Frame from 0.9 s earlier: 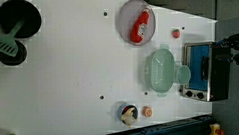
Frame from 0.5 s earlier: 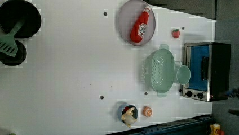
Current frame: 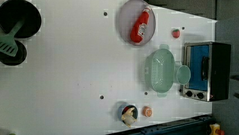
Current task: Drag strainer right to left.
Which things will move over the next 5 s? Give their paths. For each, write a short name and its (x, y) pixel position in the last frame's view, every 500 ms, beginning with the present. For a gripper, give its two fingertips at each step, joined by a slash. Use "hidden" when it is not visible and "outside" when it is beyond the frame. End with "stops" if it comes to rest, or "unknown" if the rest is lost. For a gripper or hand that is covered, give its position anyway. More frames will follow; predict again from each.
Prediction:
green oval strainer: (161, 71) (161, 71) (161, 71) (160, 71) (159, 71) (154, 72) (141, 75) (133, 75) (125, 73) (117, 71) (102, 73)
black two-finger gripper: (230, 77)/(233, 94) (190, 71)/(194, 87) (159, 66)/(163, 82) (155, 65)/(158, 80) (152, 64)/(154, 79) (145, 64)/(146, 79) (130, 67)/(132, 83) (120, 66)/(122, 84) (112, 64)/(113, 81) (103, 61)/(104, 78) (87, 62)/(88, 82)

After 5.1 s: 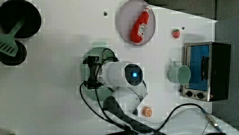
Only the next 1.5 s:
black two-finger gripper: (84, 62)/(84, 82) (87, 68)/(90, 87) (120, 64)/(128, 84) (192, 55)/(197, 77)

